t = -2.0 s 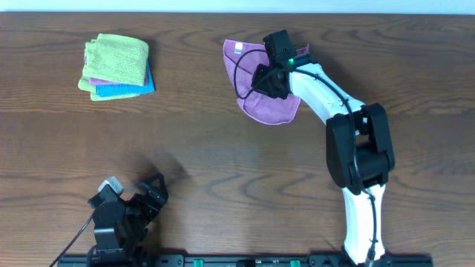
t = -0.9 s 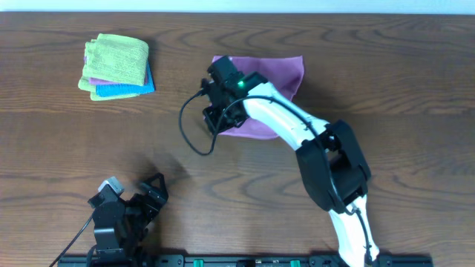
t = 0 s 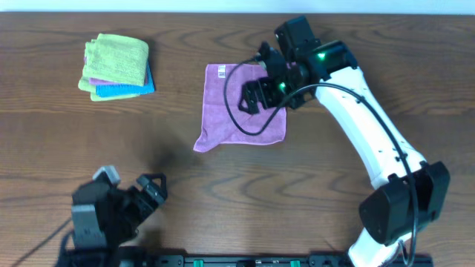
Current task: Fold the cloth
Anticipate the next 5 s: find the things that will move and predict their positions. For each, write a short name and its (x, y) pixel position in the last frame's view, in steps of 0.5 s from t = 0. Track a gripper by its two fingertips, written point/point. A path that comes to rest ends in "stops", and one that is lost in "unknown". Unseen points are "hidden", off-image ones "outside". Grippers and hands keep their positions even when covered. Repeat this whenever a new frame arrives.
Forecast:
purple cloth: (246, 104) (246, 104) (246, 104) (246, 104) (246, 104) (246, 104) (246, 104) (246, 104) (246, 104) (243, 108) (243, 118)
robot's left gripper: (139, 198)/(163, 176) (161, 164)/(184, 140) (180, 157)/(201, 132) (186, 159)/(208, 135) (200, 150)/(211, 136) (206, 142)/(206, 141) (206, 142)/(206, 141) (206, 142)/(207, 141) (207, 142)/(207, 141) (196, 146)/(196, 146) (196, 156)/(196, 155)
robot's right gripper: (241, 109)/(273, 103) (270, 129)/(302, 122) (284, 141)/(310, 144) (270, 137)/(293, 145) (266, 134)/(288, 145) (258, 138)/(281, 147) (263, 136)/(286, 145) (264, 134)/(280, 142) (270, 139)/(270, 139) (290, 144)/(290, 144) (292, 159)/(292, 159)

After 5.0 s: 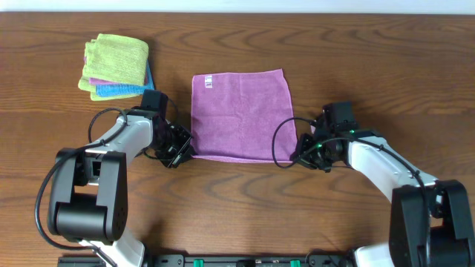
purple cloth: (243, 118) (250, 130) (252, 134) (251, 122) (251, 115) (250, 111) (250, 107) stops
robot's left gripper: (196, 156)/(196, 155) (202, 169)/(202, 169) (207, 173)/(207, 172) (209, 145)/(209, 145) (201, 123)/(202, 123) (197, 114)/(197, 113) (193, 98)/(193, 97) (197, 89)/(198, 88) (193, 99)/(198, 90) (189, 103)/(201, 82) (216, 98)/(219, 94)
robot's right gripper: (292, 159)/(292, 159) (303, 170)/(303, 170) (307, 169)/(307, 169) (306, 134)/(306, 134) (300, 116)/(300, 116) (290, 94)/(290, 94) (289, 89)/(289, 89) (292, 89)/(292, 89) (290, 93)/(293, 94) (280, 90)/(309, 98) (282, 95)/(310, 110)

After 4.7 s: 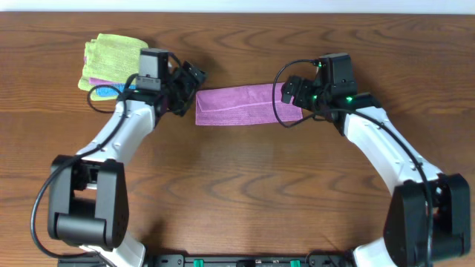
purple cloth: (249, 105) (249, 105) (249, 105) (248, 105) (245, 103) (237, 99) (227, 99) (221, 101) (216, 103) (213, 107) (211, 106)
robot's left gripper: (193, 97)/(207, 75) (218, 101)/(218, 101) (216, 107)/(216, 106) (216, 108)/(216, 107) (213, 108)/(213, 108) (211, 108)/(211, 108) (211, 108)/(211, 108) (204, 104)/(205, 104) (187, 88)/(187, 87) (176, 89)/(176, 88) (171, 89)/(171, 88)
robot's right gripper: (282, 88)/(312, 99) (282, 98)/(309, 115) (279, 106)/(303, 124) (278, 103)/(298, 118) (286, 104)/(286, 104) (263, 86)/(263, 86) (233, 96)/(233, 96) (227, 101)/(227, 101) (221, 104)/(221, 104) (217, 103)/(217, 103) (210, 102)/(210, 102)

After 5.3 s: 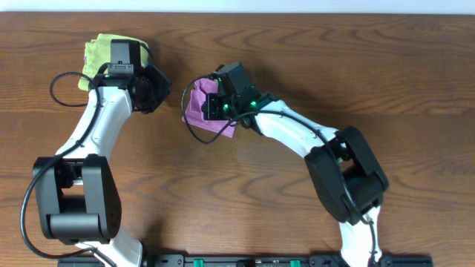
purple cloth: (211, 109) (210, 107) (210, 106) (209, 105) (209, 105) (209, 105) (209, 105) (209, 105) (210, 105) (209, 96) (204, 74)
robot's left gripper: (166, 91)/(167, 91) (164, 92)/(165, 92) (164, 93)/(166, 91) (156, 91)/(161, 85) (152, 103)/(162, 88) (164, 116)/(175, 102) (183, 145)/(198, 121) (188, 136)/(202, 108) (192, 131)/(204, 103) (202, 113)/(206, 103) (212, 92)/(212, 91)
robot's right gripper: (202, 108)/(202, 108) (197, 103)/(197, 103) (181, 108)/(201, 108) (186, 106)/(214, 106) (241, 100)/(275, 95) (311, 166)/(349, 161) (335, 177)/(374, 182) stops

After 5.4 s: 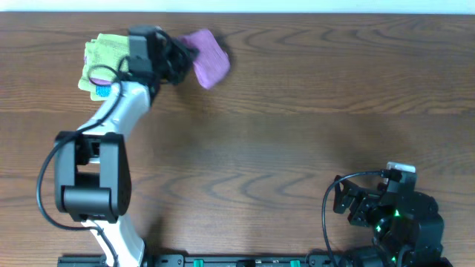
purple cloth: (200, 57) (140, 27) (127, 38) (119, 46) (111, 54) (108, 59) (107, 62) stops
robot's left gripper: (194, 51)/(195, 50) (131, 23)/(131, 22) (117, 36)/(117, 35) (103, 56)/(103, 56) (91, 66)/(93, 60) (79, 76)/(85, 56) (66, 80)/(73, 56) (58, 82)/(69, 50) (128, 81)/(150, 58) (164, 66)/(196, 66) (131, 114)/(170, 119)

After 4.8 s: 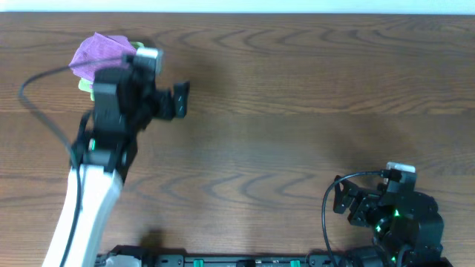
robot's left gripper: (147, 81)/(185, 87) (118, 151)/(157, 154) (112, 184)/(150, 181) (112, 190)/(149, 184) stops
robot's right gripper: (337, 177)/(376, 184) (337, 177)/(376, 184) (337, 177)/(376, 184) (337, 177)/(376, 184) (337, 177)/(376, 184) (340, 179)/(379, 188) (332, 172)/(370, 175) (336, 179)/(374, 182) stops

